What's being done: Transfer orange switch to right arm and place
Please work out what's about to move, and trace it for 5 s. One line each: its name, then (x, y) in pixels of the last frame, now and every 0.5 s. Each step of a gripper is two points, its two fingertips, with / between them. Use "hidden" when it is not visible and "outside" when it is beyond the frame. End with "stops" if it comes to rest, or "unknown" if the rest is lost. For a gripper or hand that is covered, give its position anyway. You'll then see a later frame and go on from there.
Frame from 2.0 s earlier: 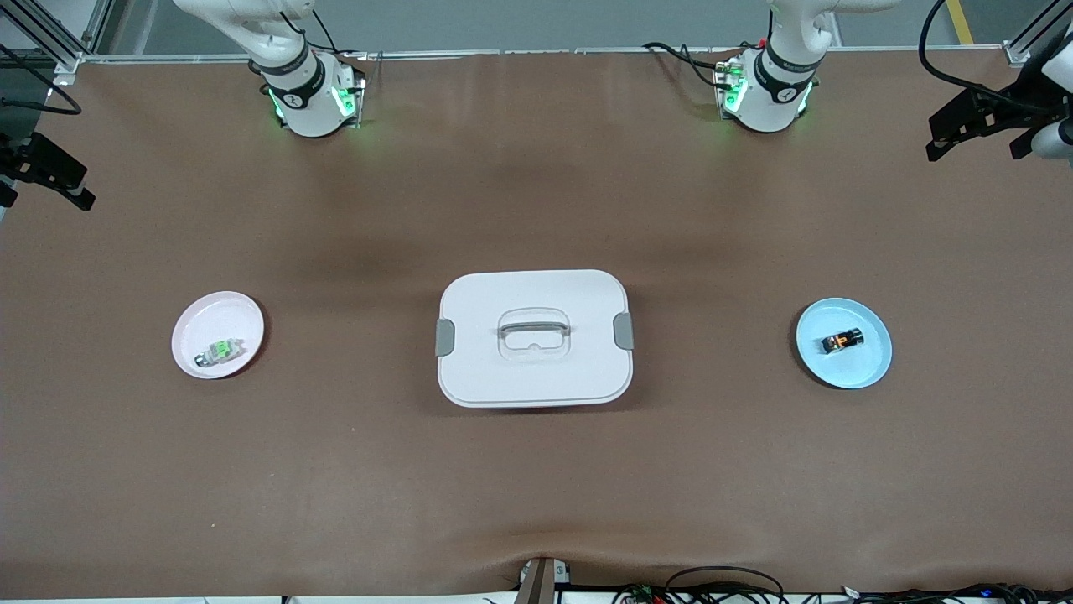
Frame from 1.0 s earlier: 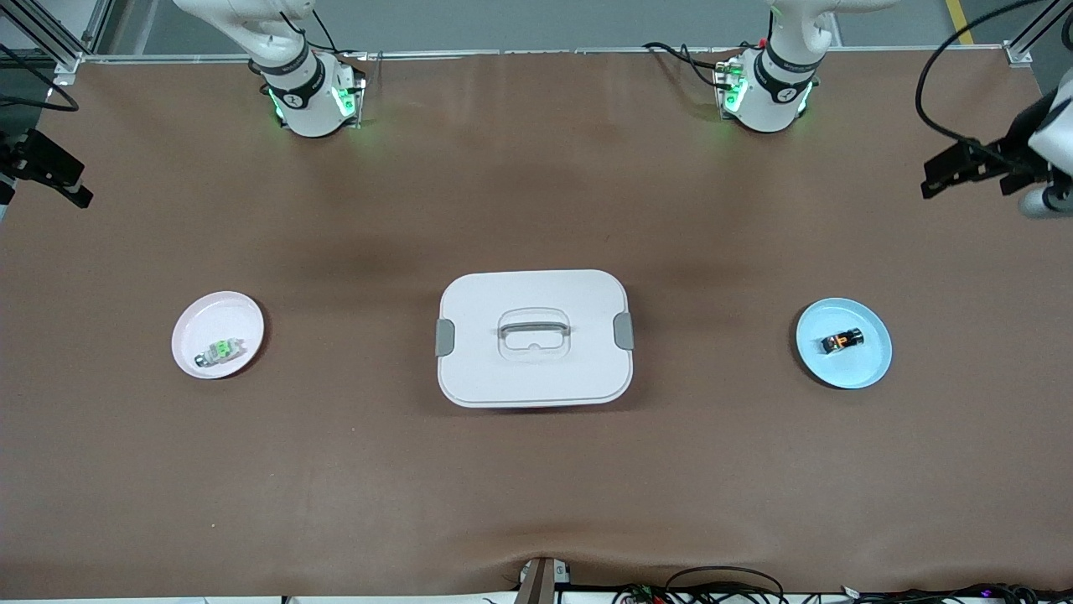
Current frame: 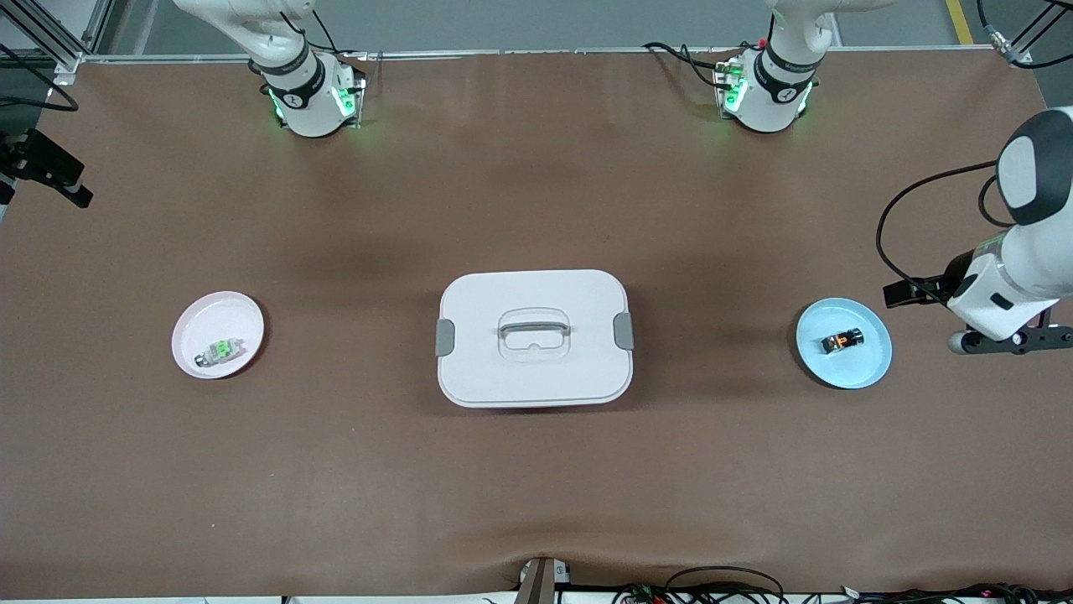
robot's left gripper: (891, 302)/(951, 298) (872, 306)/(927, 301) (857, 310)/(909, 305) (839, 319)/(887, 315) (829, 334)/(875, 330) (831, 342)/(876, 337) (829, 342)/(873, 338) (826, 343)/(870, 339) (824, 345)/(868, 340) (820, 346)/(863, 340) (823, 347)/(856, 343)

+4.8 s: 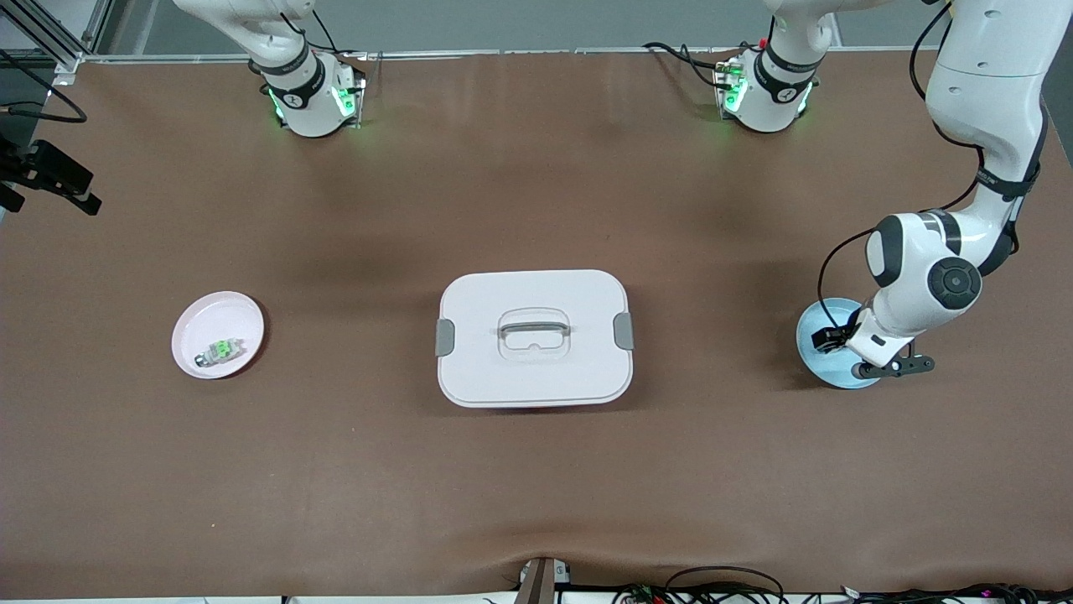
orange and black switch: (843, 341) (842, 339) (840, 338) (791, 330) (724, 320) (643, 298) (591, 269) (552, 249) (530, 236) (523, 231) (522, 230)
robot's left gripper: (820, 347)/(860, 342) (827, 351)/(861, 347) (840, 349)/(876, 344) (789, 336)/(827, 324) (717, 326)/(750, 306) (638, 304)/(667, 277) (583, 275)/(609, 245) (545, 258)/(570, 226) (523, 246)/(549, 214) (514, 239)/(540, 207) (514, 239)/(540, 207)
robot's right gripper: (24, 207)/(95, 209) (29, 209)/(100, 212) (57, 213)/(128, 212) (112, 200)/(180, 199) (244, 175)/(303, 183) (337, 182)/(388, 194) (406, 189)/(448, 199) (468, 187)/(504, 194) (507, 189)/(539, 198) (518, 203)/(547, 215) (525, 213)/(550, 228)

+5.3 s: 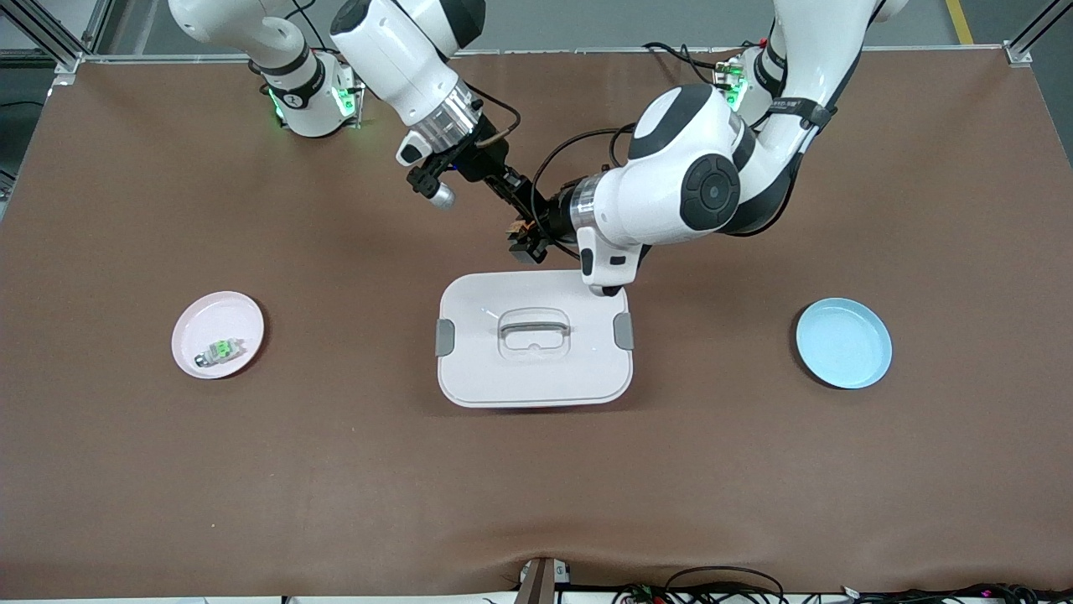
orange and black switch: (521, 230) (521, 230) (521, 228) (523, 228) (487, 227) (386, 242) (294, 265) (242, 290) (189, 315) (160, 337) (185, 331)
robot's left gripper: (514, 240)/(540, 209) (515, 241)/(541, 209) (509, 241)/(543, 201) (523, 253)/(556, 210) (592, 294)/(619, 246) (674, 330)/(702, 283) (737, 341)/(772, 296) (816, 327)/(864, 290) (901, 315)/(956, 284) (935, 261)/(1000, 241) (943, 212)/(1011, 197)
robot's right gripper: (532, 217)/(552, 229) (538, 221)/(551, 228) (541, 220)/(553, 227) (540, 219)/(552, 226) (491, 213)/(509, 217) (381, 227)/(404, 226) (280, 258)/(304, 248) (191, 280)/(213, 263) (136, 320)/(152, 299) (145, 352)/(155, 332) (174, 346)/(182, 327)

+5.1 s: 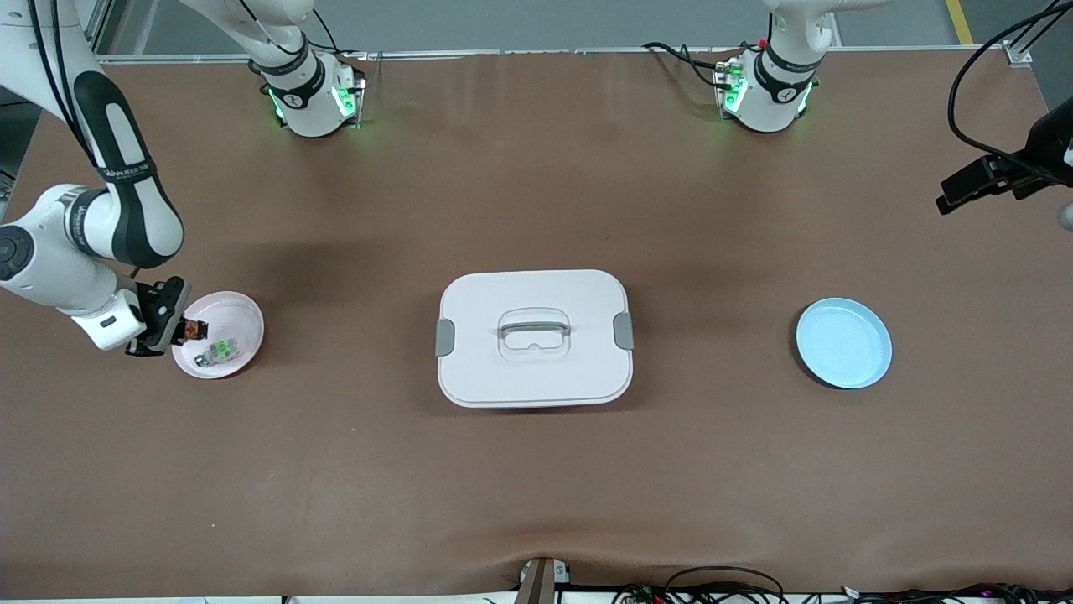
orange and black switch: (188, 331) (199, 319) (205, 319) stops
robot's left gripper: (943, 208)/(1011, 195) (941, 203)/(1010, 190) (940, 204)/(1009, 191) (918, 201)/(988, 192) (917, 195)/(988, 189) (917, 193)/(989, 186) (915, 194)/(987, 188) (916, 201)/(988, 194) stops
robot's right gripper: (176, 343)/(184, 324) (186, 333)/(194, 315) (194, 332)/(201, 315) (200, 330)/(207, 313) (195, 336)/(208, 306) (190, 342)/(208, 303) (182, 342)/(206, 304) (173, 338)/(207, 304) (164, 334)/(210, 318) (161, 321)/(209, 317) (135, 298)/(187, 294)

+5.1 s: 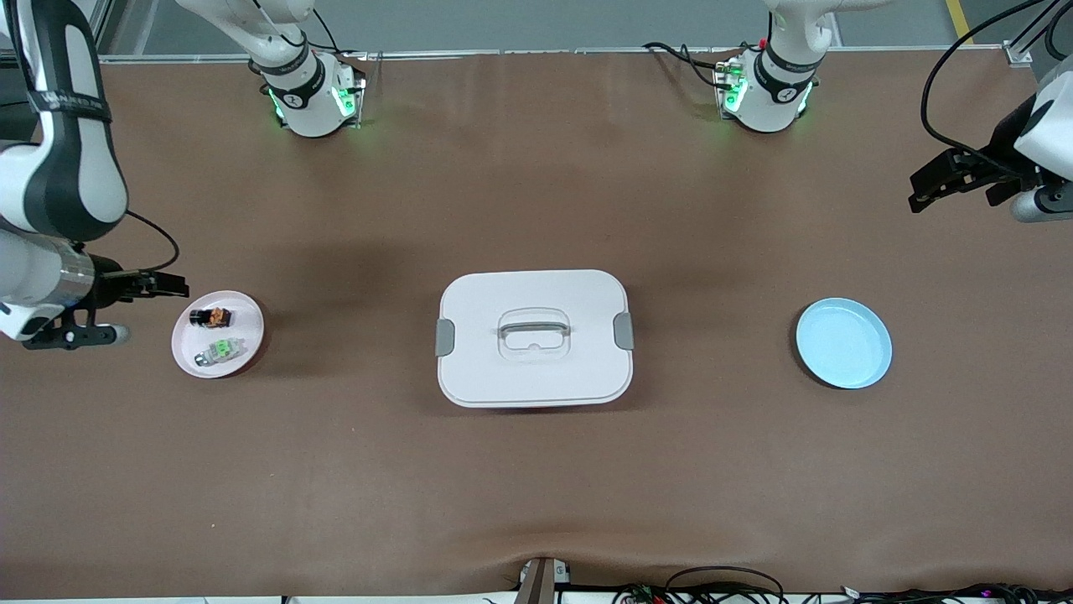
robot's right gripper: (131, 295)/(183, 291) (113, 278)/(169, 273) (85, 275)/(146, 269) (63, 268)/(128, 262) (70, 251)/(135, 252) (66, 245)/(132, 247) (57, 244)/(124, 247) (54, 243)/(120, 246) (29, 219)/(99, 222) (21, 209)/(92, 212) (20, 209)/(91, 213)

